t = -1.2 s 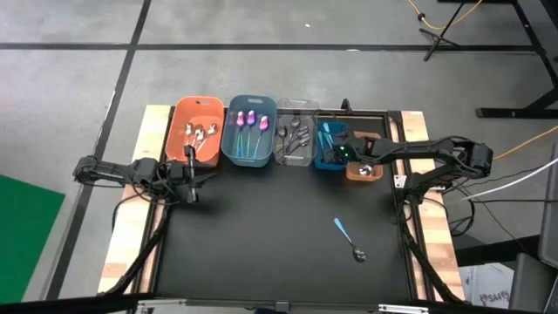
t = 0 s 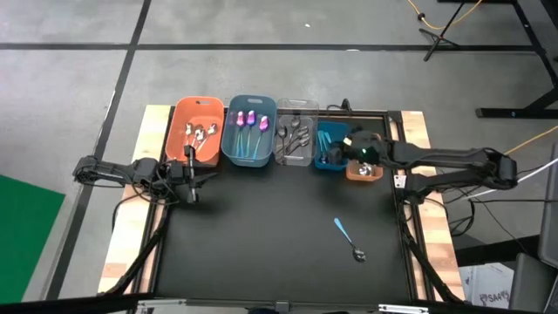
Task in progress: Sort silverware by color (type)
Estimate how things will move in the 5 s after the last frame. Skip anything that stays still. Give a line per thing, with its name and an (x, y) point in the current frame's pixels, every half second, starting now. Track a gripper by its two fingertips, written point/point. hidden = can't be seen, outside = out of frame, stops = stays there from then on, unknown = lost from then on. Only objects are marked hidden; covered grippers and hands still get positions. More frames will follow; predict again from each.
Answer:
blue-handled spoon: (350, 241) (350, 241) (350, 241) (350, 241) (347, 236) (341, 224) (335, 211) (336, 172) (337, 136) (333, 141) (329, 146)
robot's right gripper: (330, 143)/(333, 142) (325, 205)/(326, 201) (346, 239)/(348, 236) (346, 243)/(348, 239) (346, 243)/(349, 239) (348, 241)/(348, 240) (336, 224)/(336, 224) (341, 152)/(341, 152) (337, 135)/(337, 135) (334, 139)/(334, 139) (331, 141)/(334, 140)

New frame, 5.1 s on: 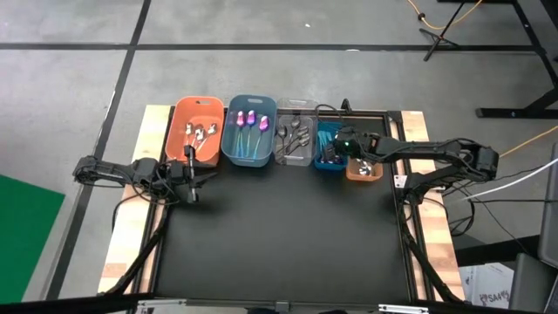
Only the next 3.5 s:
robot's right gripper: (331, 141)/(334, 140) (334, 147)/(334, 147) (340, 172)/(340, 172) (354, 177)/(354, 177) (356, 173)/(356, 173) (350, 172)/(350, 172) stops

